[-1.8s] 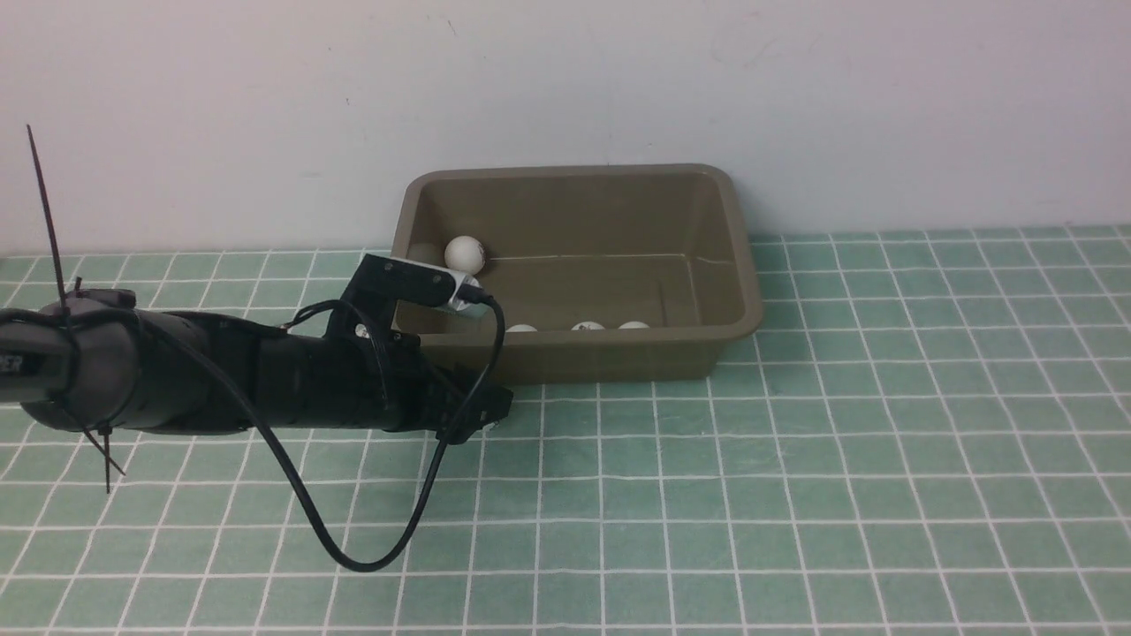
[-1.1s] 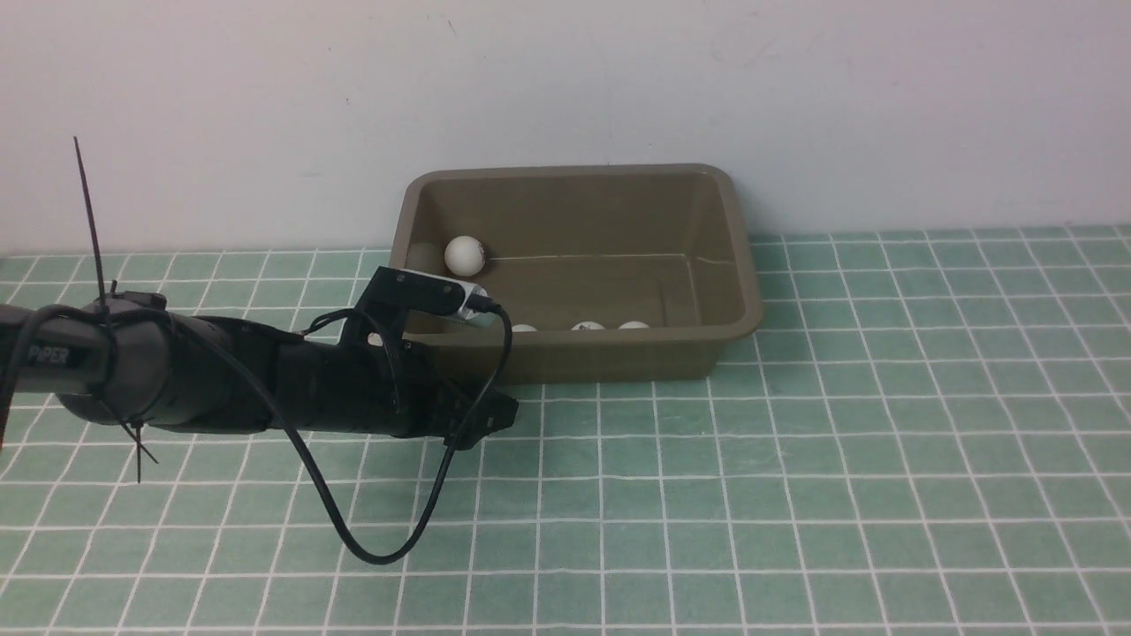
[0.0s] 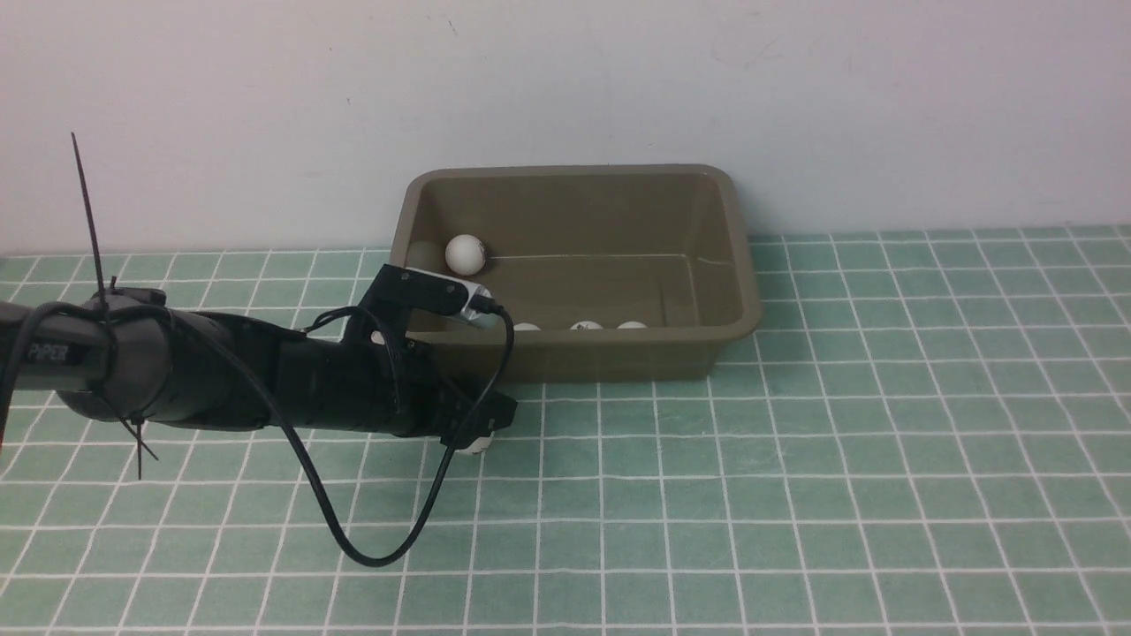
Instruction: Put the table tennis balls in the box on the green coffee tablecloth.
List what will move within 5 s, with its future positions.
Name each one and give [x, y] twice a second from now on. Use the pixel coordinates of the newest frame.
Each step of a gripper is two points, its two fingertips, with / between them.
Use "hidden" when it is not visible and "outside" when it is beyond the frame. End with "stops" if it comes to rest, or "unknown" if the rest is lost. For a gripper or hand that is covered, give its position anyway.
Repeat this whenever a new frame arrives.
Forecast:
white table tennis ball: [470, 431] hidden hidden [564, 357] [517, 274] [480, 285] [548, 301] [646, 264] [671, 251] stops
white table tennis ball: hidden hidden hidden [392, 399] [392, 399] [392, 399] [392, 399] [392, 399] [392, 399] [392, 399] [350, 399]
robot's left gripper: [472, 398]/[511, 414] [474, 413]/[516, 431] [480, 424]/[510, 437] [536, 407]/[562, 421] [528, 236]/[557, 256] [486, 213]/[530, 244] [364, 215]/[402, 240] [334, 349]/[372, 373] [356, 375]/[396, 399] [384, 376]/[422, 399] [354, 405]/[380, 423]

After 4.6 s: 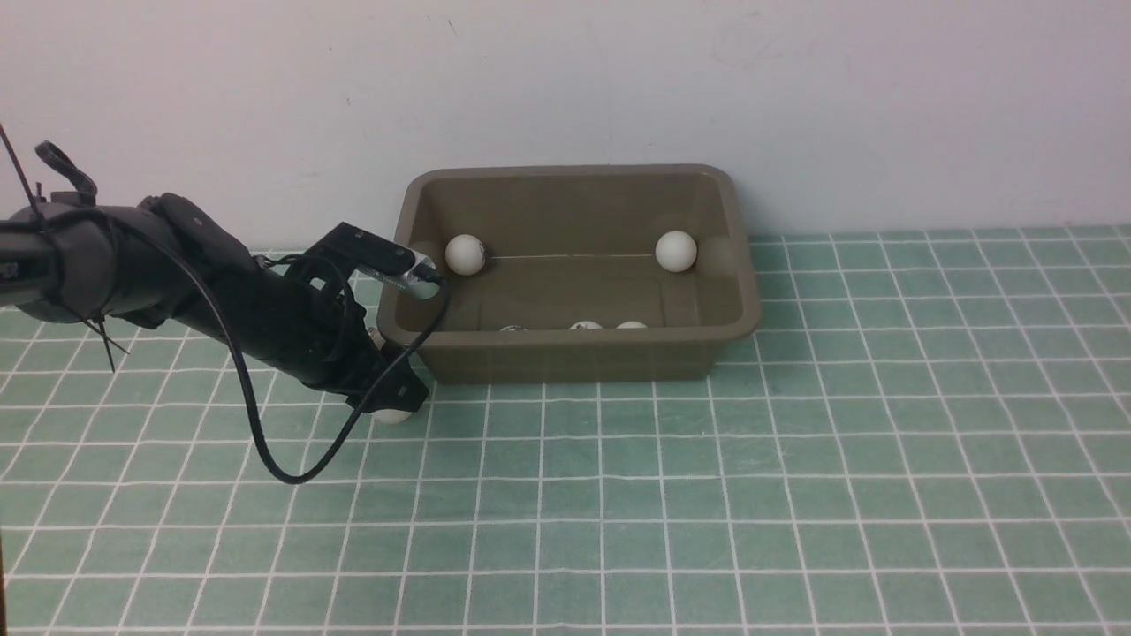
white table tennis ball: [392, 399] [339, 399] [377, 298] [444, 288] [465, 316] stops
white table tennis ball with logo: hidden [373, 348] [373, 348] [373, 348] [373, 348] [373, 348] [373, 348] [373, 348] [371, 346] [359, 323] [347, 252]
robot's left gripper: [386, 377]/[420, 398] [332, 410]/[359, 429] [362, 233]/[393, 253] [437, 217]/[465, 240] [257, 186]/[301, 208] [297, 274]/[315, 315] [333, 301]/[350, 338] [347, 309]/[367, 346] [360, 325]/[380, 361] [363, 331]/[378, 355] [347, 223]/[367, 244]

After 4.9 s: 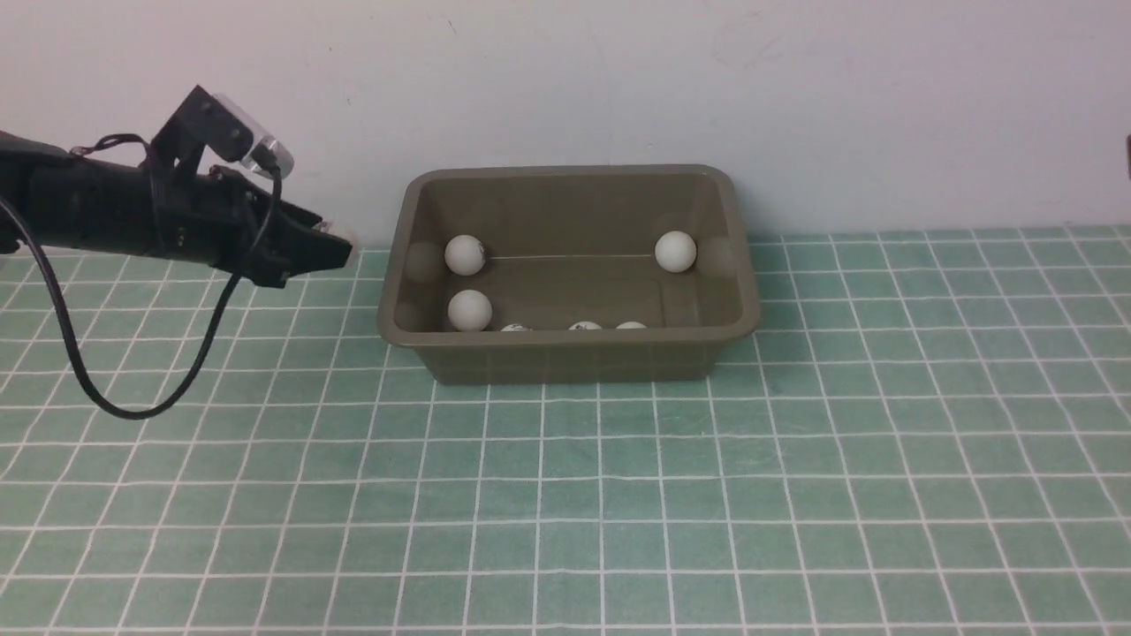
white table tennis ball with logo: [334, 244] [400, 286] [467, 328] [494, 345] stops
robot's left gripper: [324, 236]/[344, 257] [439, 260]/[457, 289] [380, 118]/[418, 161] [242, 27]/[299, 74] [222, 43]/[283, 83] [234, 51]/[294, 88] [257, 53]/[309, 81] [258, 54]/[310, 83] [259, 55]/[311, 84] stops

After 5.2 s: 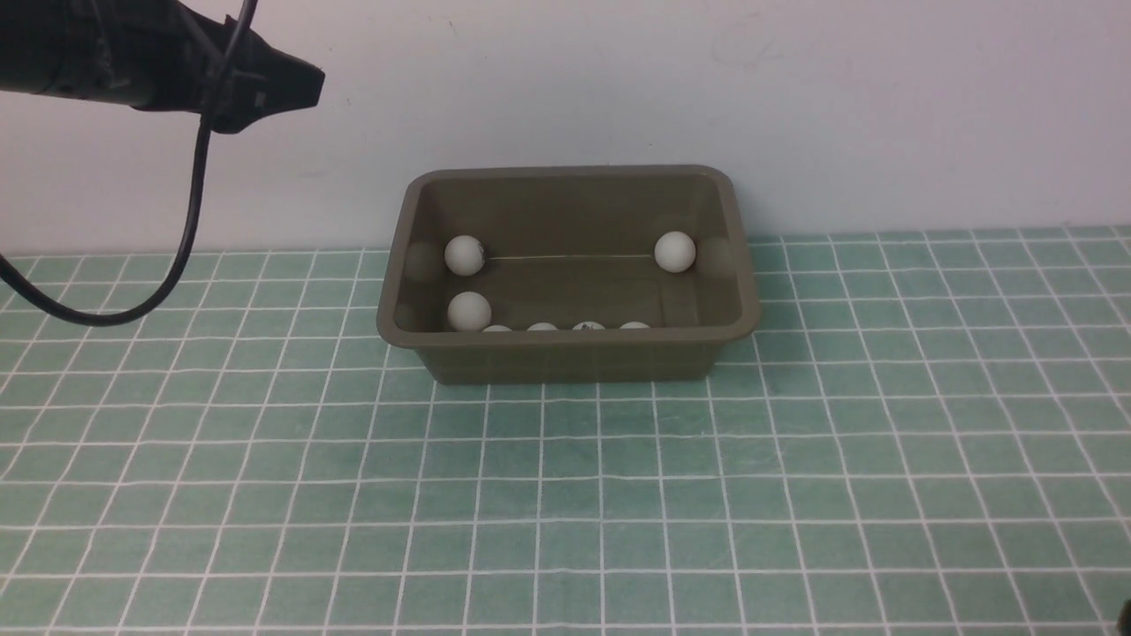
robot's left gripper: [267, 57]/[318, 85] [286, 62]/[336, 87] [299, 53]/[348, 73] [308, 90]/[352, 107] [190, 30]/[239, 45] outside outside outside outside/[32, 622] outside outside

